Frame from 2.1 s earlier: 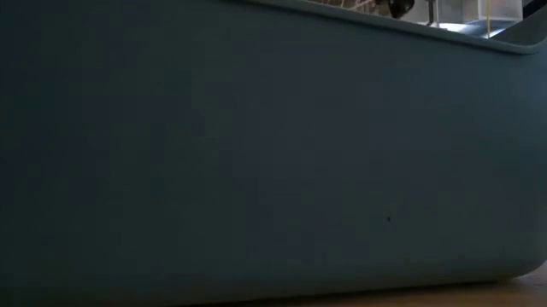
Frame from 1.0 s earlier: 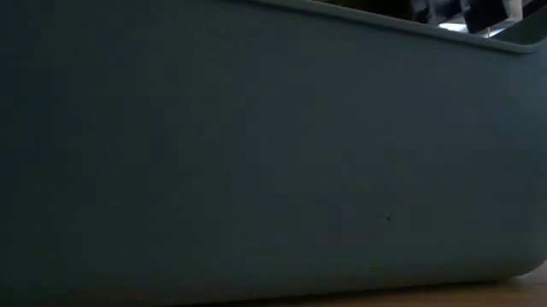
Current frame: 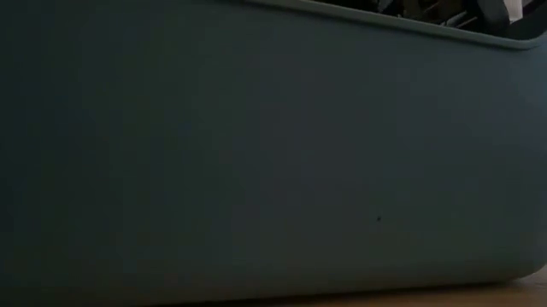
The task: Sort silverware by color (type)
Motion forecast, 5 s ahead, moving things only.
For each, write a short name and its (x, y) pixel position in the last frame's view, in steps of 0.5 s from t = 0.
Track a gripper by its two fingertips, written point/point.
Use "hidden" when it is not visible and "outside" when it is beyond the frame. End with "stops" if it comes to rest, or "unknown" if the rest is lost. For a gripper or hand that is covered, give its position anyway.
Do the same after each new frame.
right gripper: (376, 153)/(389, 155) (350, 51)/(363, 53) outside outside outside outside outside outside outside outside outside

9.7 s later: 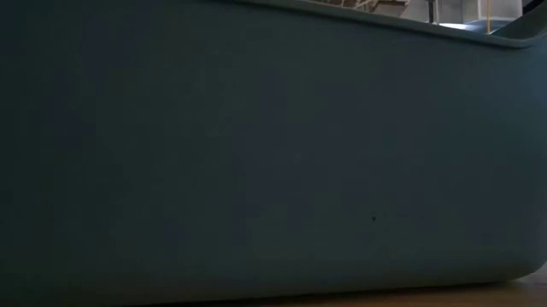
blue plastic bin: (261, 150) (261, 150) (261, 150) (261, 150) (261, 150) (261, 150) (261, 150) (268, 137) (285, 105) (228, 131) (202, 143)

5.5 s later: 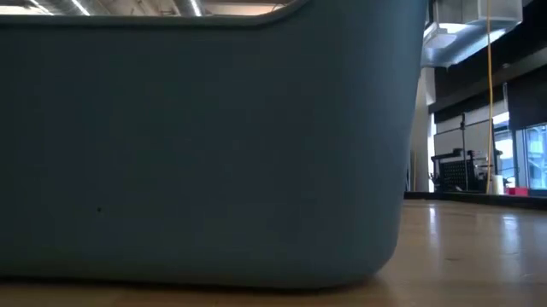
blue plastic bin: (198, 143) (224, 126) (226, 148) (226, 148) (226, 148) (226, 148) (226, 148) (233, 149) stops

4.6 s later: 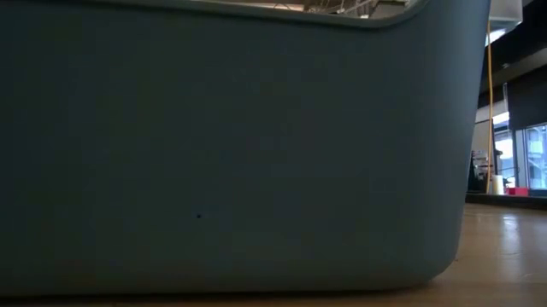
blue plastic bin: (233, 149) (233, 149) (212, 148) stops
left gripper: outside outside (90, 72)/(115, 72) outside outside outside (26, 29)/(51, 29) (15, 35)/(41, 35) stops
right gripper: outside outside outside outside outside outside (465, 38)/(471, 41) (466, 51)/(472, 55) stops

